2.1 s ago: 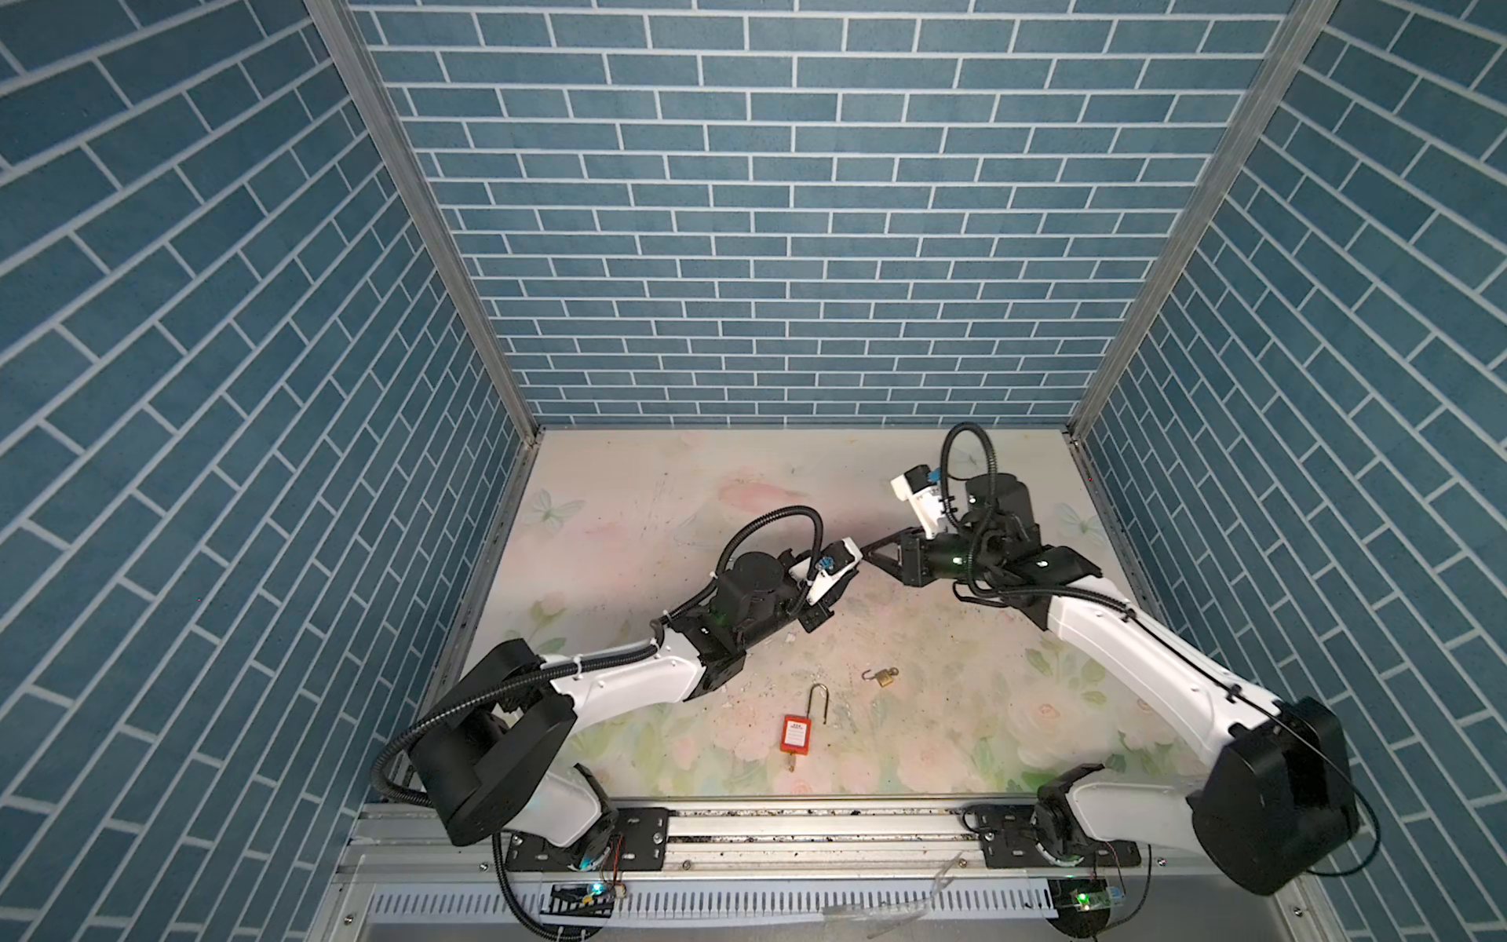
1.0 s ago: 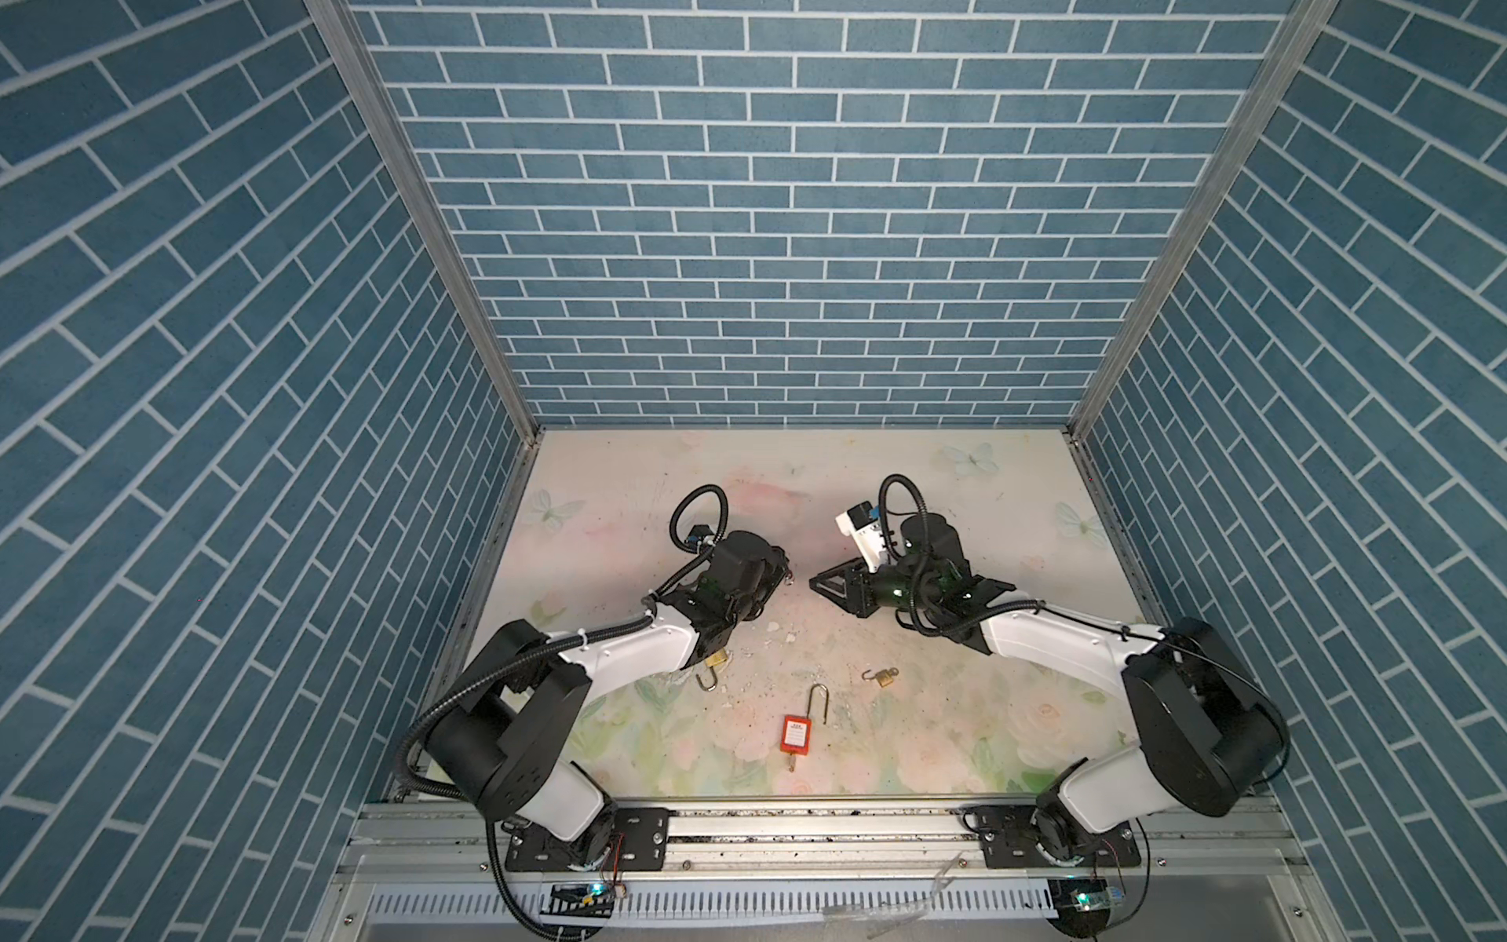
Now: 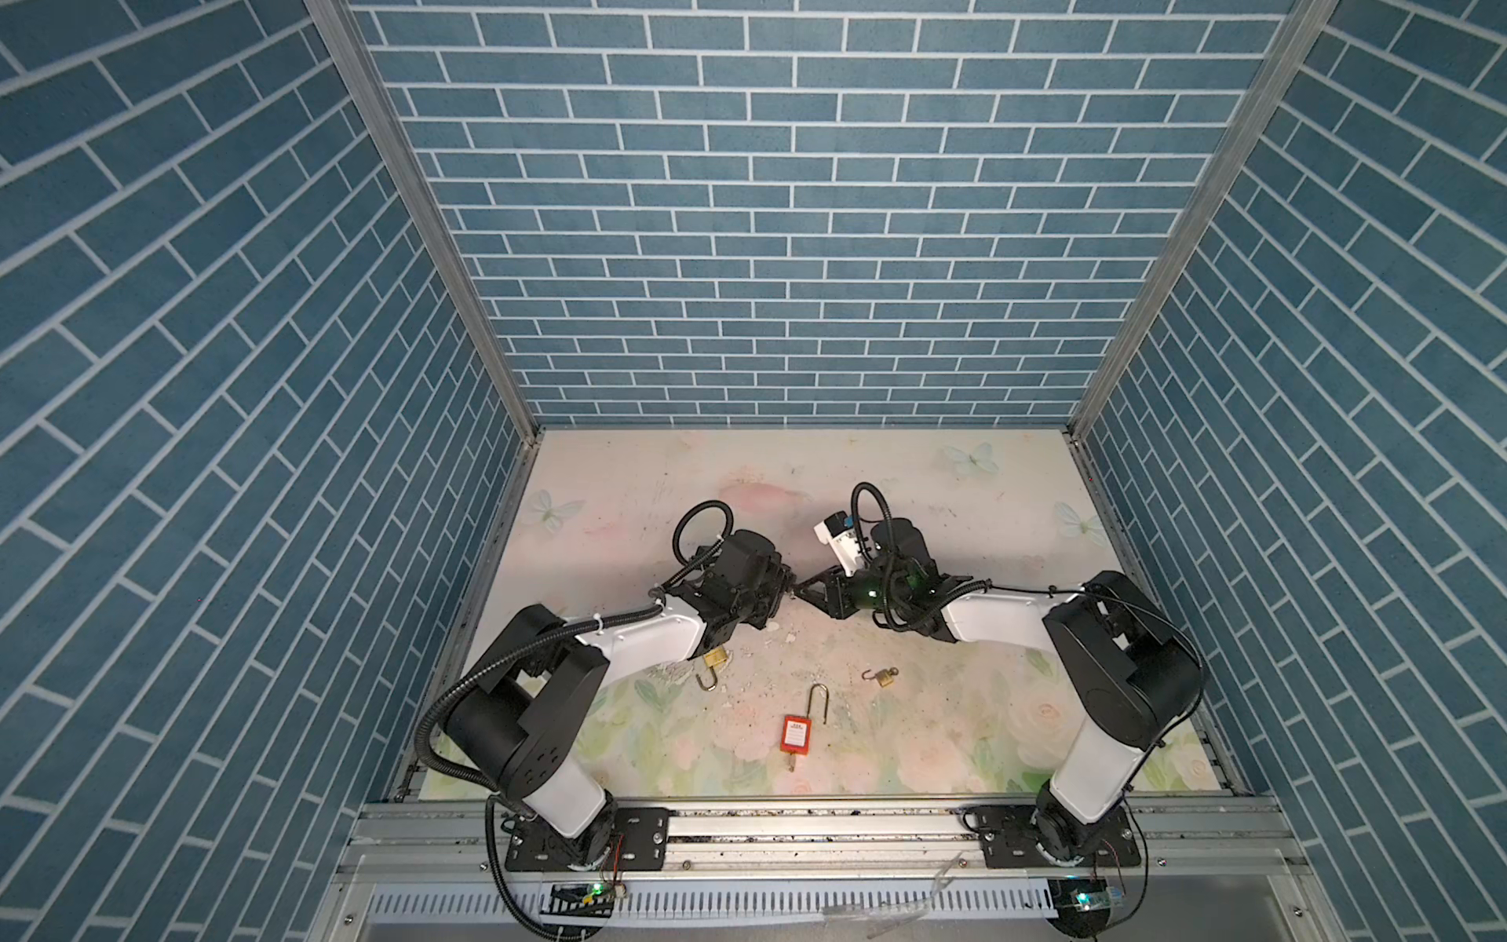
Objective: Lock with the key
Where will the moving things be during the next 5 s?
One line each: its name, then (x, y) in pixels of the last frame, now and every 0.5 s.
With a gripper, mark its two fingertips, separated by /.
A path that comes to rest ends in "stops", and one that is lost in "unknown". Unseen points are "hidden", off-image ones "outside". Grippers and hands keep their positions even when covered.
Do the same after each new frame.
black padlock: (784, 584) (784, 584) hidden hidden hidden hidden hidden hidden (829, 577) stops
small silver key: (794, 589) (794, 589) (809, 584) (860, 570) (886, 572) (888, 586) (888, 588) (881, 593) (871, 599) (852, 594) (841, 592)
robot's left gripper: (780, 584)/(786, 568) (778, 585)/(784, 569) (741, 564)/(746, 548) (798, 563)/(812, 554) (806, 558)/(817, 571) (822, 556)/(828, 572) (827, 569)/(833, 584) (824, 558)/(837, 586) (766, 463)/(813, 493) (736, 496)/(789, 515) (731, 491)/(784, 509)
robot's right gripper: (794, 590)/(799, 588) (796, 590)/(796, 590) (809, 598)/(810, 598) (884, 568)/(884, 568) (895, 585)/(896, 585) (896, 592)/(897, 593) (896, 593)/(897, 593) (896, 596)/(896, 596) (881, 611)/(881, 612) (857, 599)/(857, 600) (844, 592)/(844, 592)

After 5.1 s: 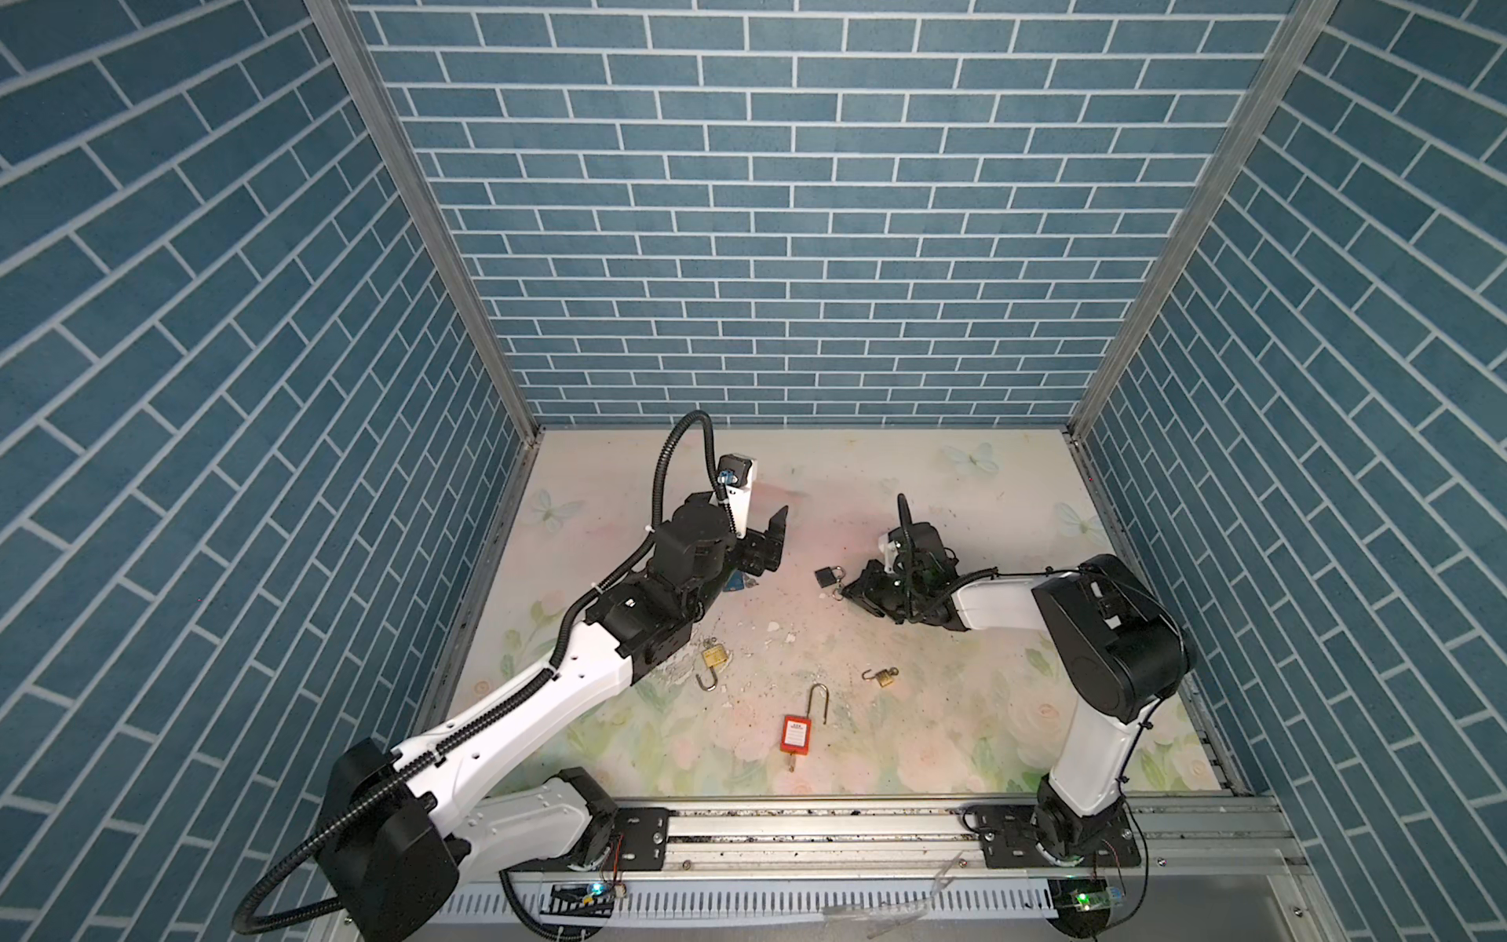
red padlock: (801, 725) (801, 725) (801, 725) (801, 725) hidden hidden hidden (834, 657) (830, 634) stops
robot's left gripper: (730, 491)/(784, 509) (728, 493)/(782, 510) (705, 514)/(760, 518) (763, 667)/(818, 675) (770, 748)/(818, 757) (778, 735)/(802, 739) (777, 695)/(801, 701) (808, 643)/(825, 664) (798, 626)/(810, 649) stops
robot's right gripper: (843, 591)/(845, 593) (830, 588)/(836, 593) (858, 566)/(880, 576) (887, 601)/(924, 603) (888, 611)/(925, 608) (886, 610)/(923, 607) (887, 598)/(923, 598) (896, 557)/(919, 568) (891, 604)/(908, 629) (876, 617)/(888, 641) (864, 619)/(869, 631)

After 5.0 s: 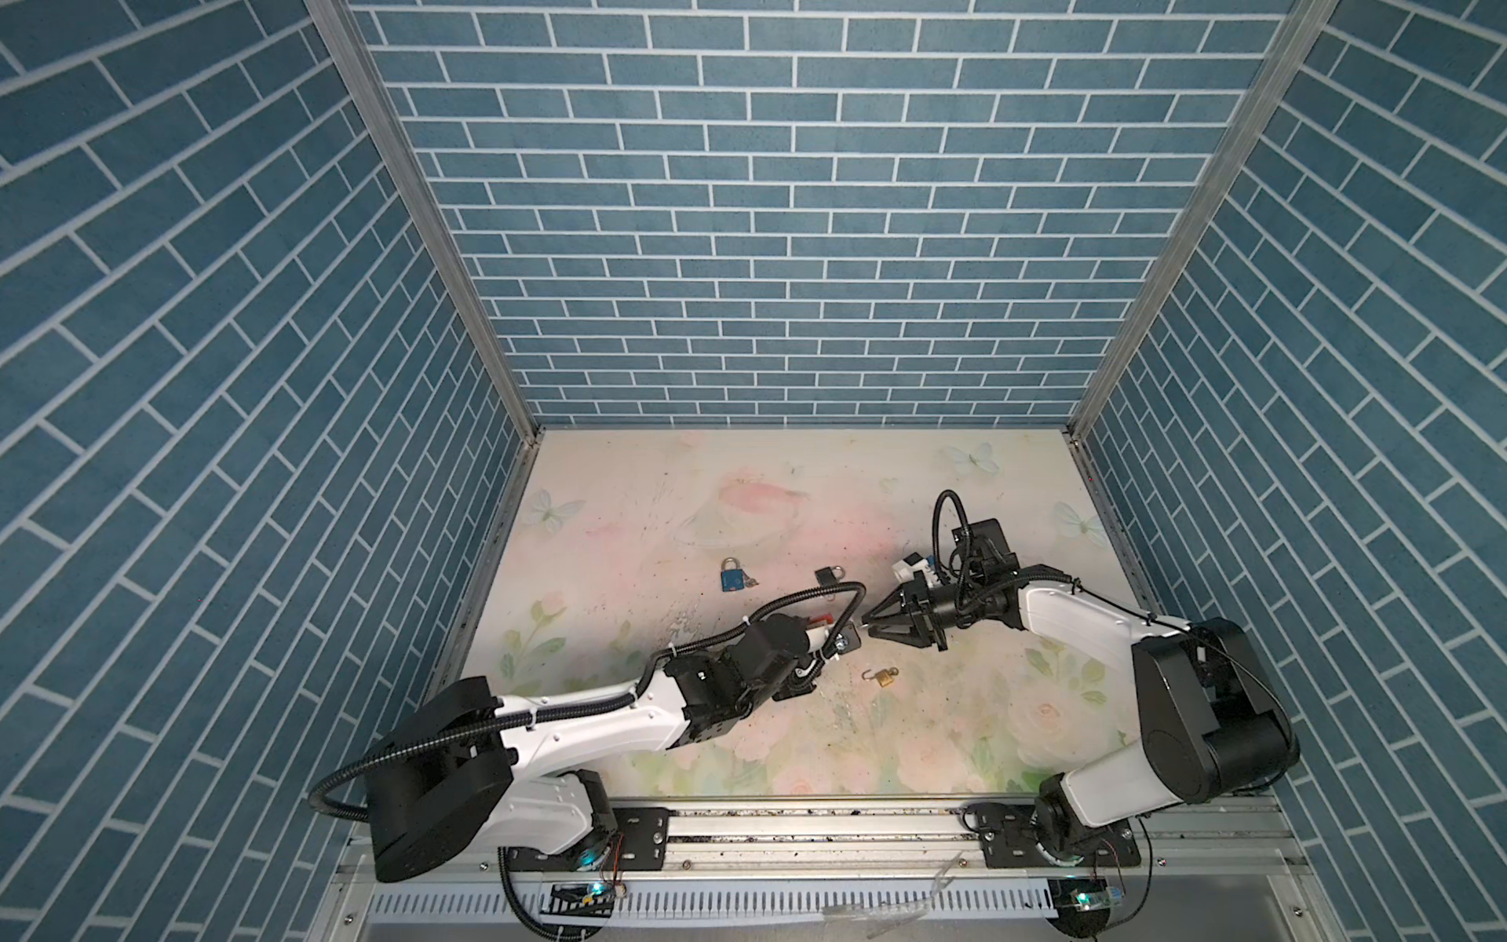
red padlock: (834, 626) (836, 633) (838, 633) (836, 631) (840, 625) (848, 605) (850, 589) (850, 586) (850, 575) (850, 560) (852, 555)
robot's left gripper: (808, 621)/(817, 645) (813, 625)/(823, 649) (814, 631)/(825, 654) (819, 629)/(830, 651) (818, 627)/(829, 648) (830, 602)/(842, 624) (828, 585)/(843, 606) (828, 581)/(844, 601) (828, 581)/(844, 600) (814, 570)/(841, 597) (790, 579)/(813, 594)
robot's right gripper: (864, 619)/(869, 631) (864, 615)/(865, 616) (858, 617)/(859, 618) (851, 619)/(851, 619) (850, 617)/(851, 617) (862, 570)/(875, 570) (861, 572)/(878, 573) (845, 574)/(856, 575) (840, 576)/(845, 576) (850, 551)/(855, 552) (855, 549)/(857, 550)

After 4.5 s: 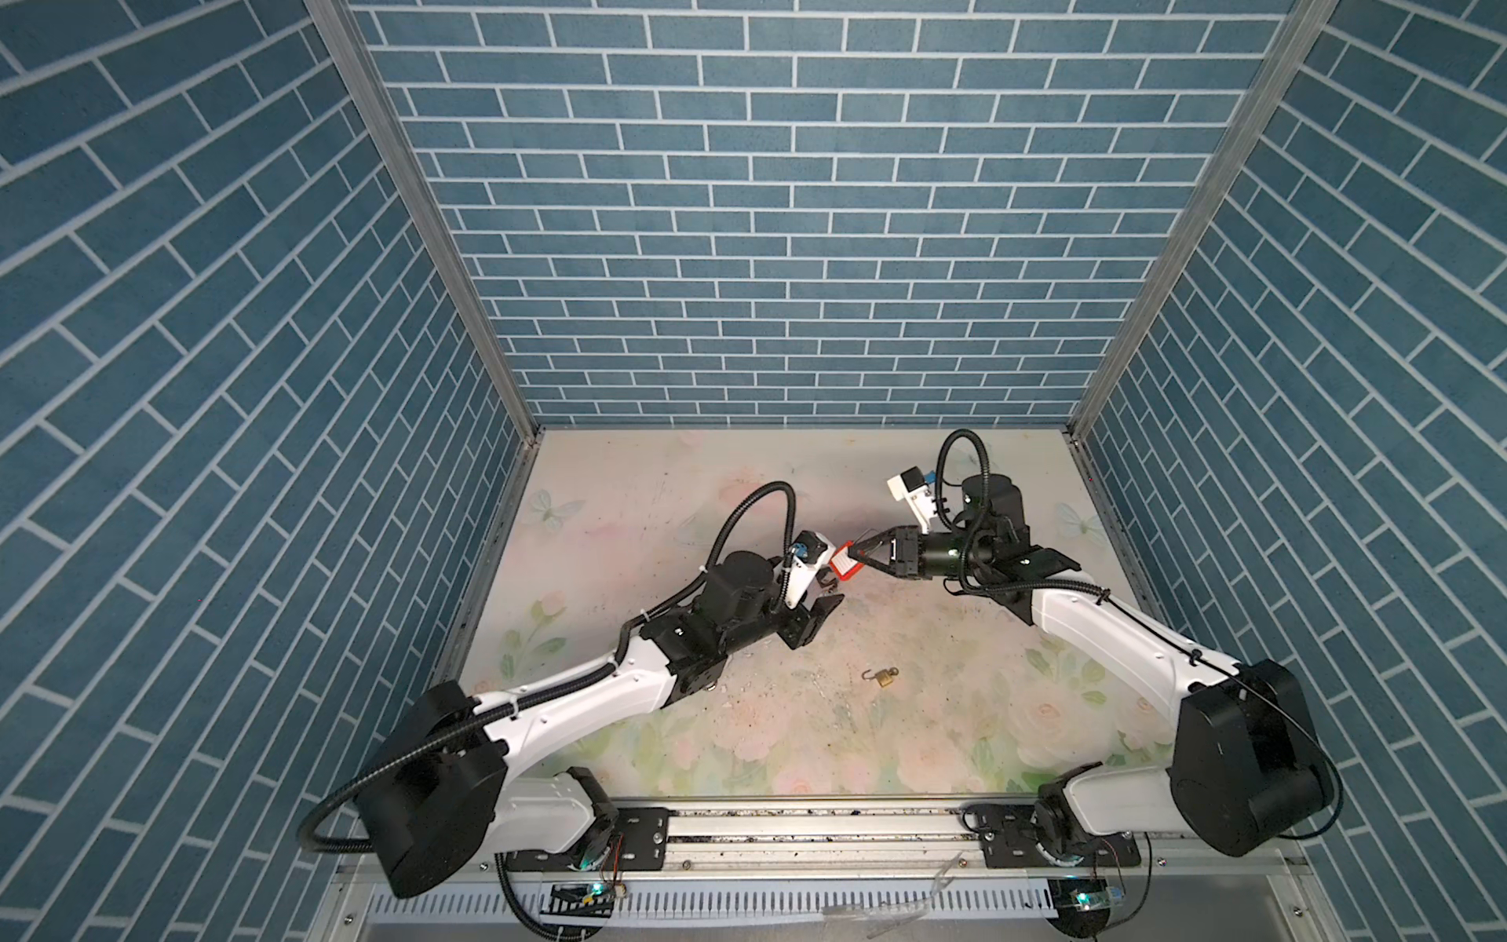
red padlock: (850, 560) (852, 555) (852, 551) (853, 550) (853, 556) (852, 558) (859, 554) (886, 548) (882, 566) (855, 638) (843, 709)
metal key of red padlock: (829, 582) (829, 577) (829, 575) (830, 574) (830, 576) (825, 574) (820, 565) (804, 558) (790, 584) (799, 660) (791, 725)
robot's left gripper: (814, 570)/(841, 597) (790, 579)/(813, 594) (817, 571)/(827, 577) (827, 569)/(832, 572) (831, 579)/(832, 580) (828, 578)/(828, 579) (822, 568)/(822, 568) (791, 555)/(791, 555) (783, 577)/(784, 578) (788, 708)/(789, 709) (786, 726)/(787, 726)
robot's right gripper: (850, 551)/(855, 552) (855, 549)/(857, 550) (854, 546)/(855, 547) (854, 545)/(855, 545) (856, 552)/(856, 552) (856, 559)/(857, 556) (855, 555)/(856, 552) (904, 534)/(904, 532) (881, 563)/(883, 563) (848, 653)/(853, 652) (836, 706)/(842, 704)

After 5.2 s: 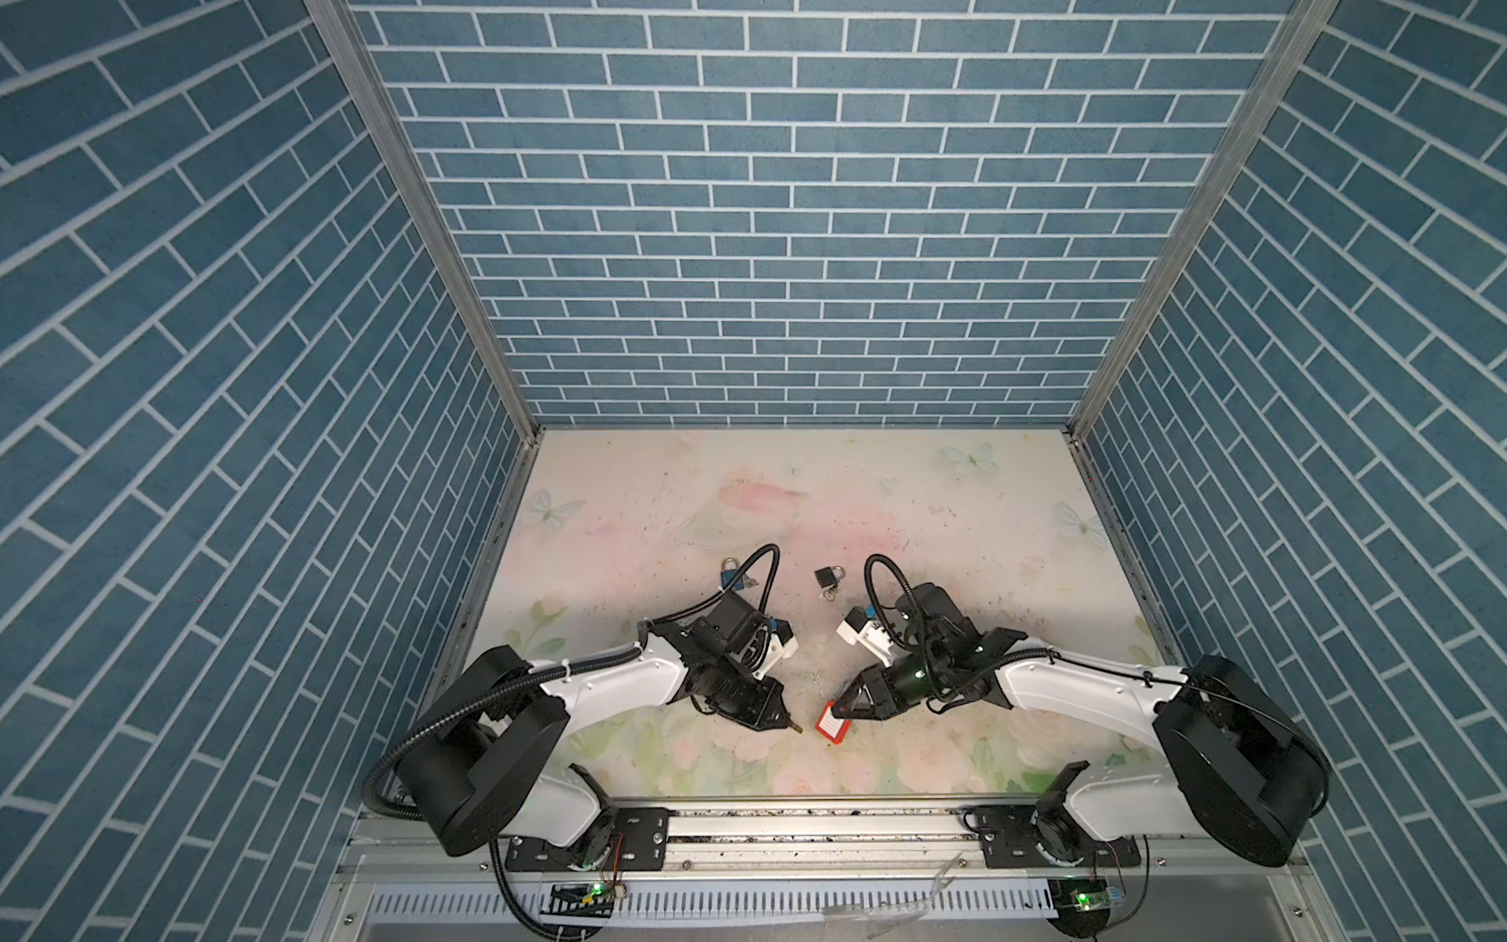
red padlock: (841, 716) (841, 706) (820, 700) (803, 708) stops
robot's left gripper: (783, 723)/(788, 725) (758, 685)/(783, 692) (731, 665)/(761, 668) (726, 668)/(756, 669) (727, 670)/(757, 671) (726, 671)/(758, 671) (675, 647)/(712, 632) (684, 664)/(723, 640) (718, 696)/(764, 668) (723, 690)/(765, 659) (686, 671)/(726, 639)
robot's right gripper: (834, 712)/(840, 710) (833, 703)/(839, 702) (816, 696)/(824, 695) (793, 703)/(802, 702) (810, 707)/(832, 706) (812, 693)/(841, 691) (866, 577)/(897, 578) (835, 584)/(861, 575) (829, 611)/(867, 592) stops

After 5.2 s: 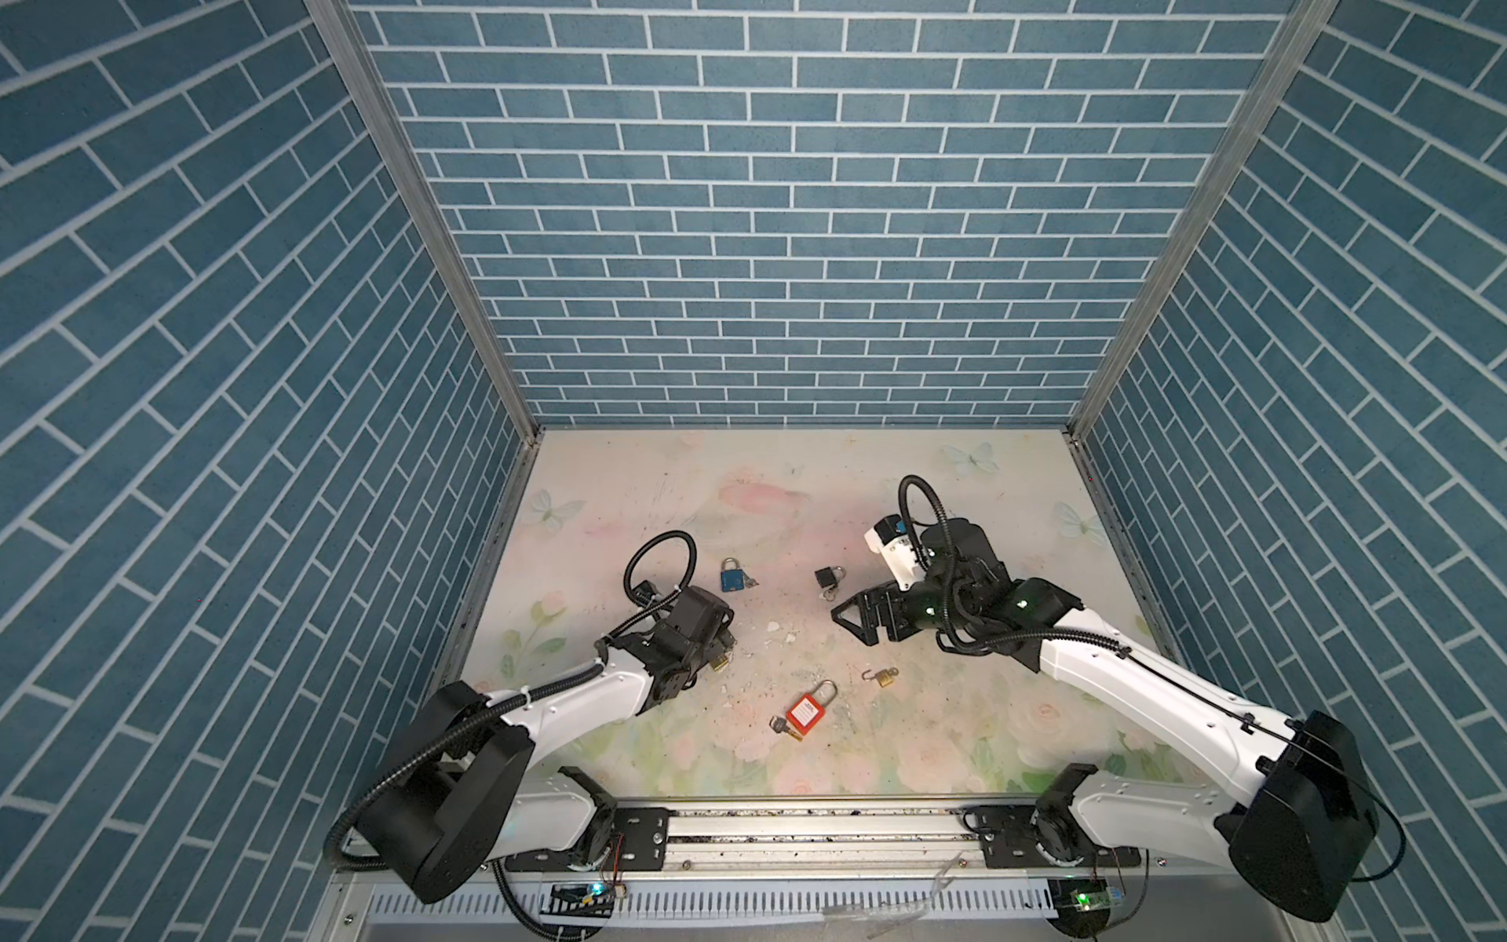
yellow brass padlock: (716, 657) (718, 657) (739, 668) (744, 671) hidden hidden hidden hidden hidden hidden hidden
robot's left gripper: (675, 658)/(715, 628) (681, 643)/(716, 618) (723, 643)/(763, 626) (720, 645)/(761, 622) (740, 697)/(764, 658) (736, 706)/(755, 668) (748, 687)/(761, 654) (743, 683)/(754, 653) (725, 683)/(735, 653) (733, 682)/(744, 654) (744, 683)/(756, 652)
robot's right gripper: (833, 614)/(875, 598) (842, 625)/(883, 610) (846, 626)/(887, 610) (851, 637)/(891, 621) (854, 644)/(893, 626) (849, 650)/(886, 631) (845, 659)/(880, 640) stops

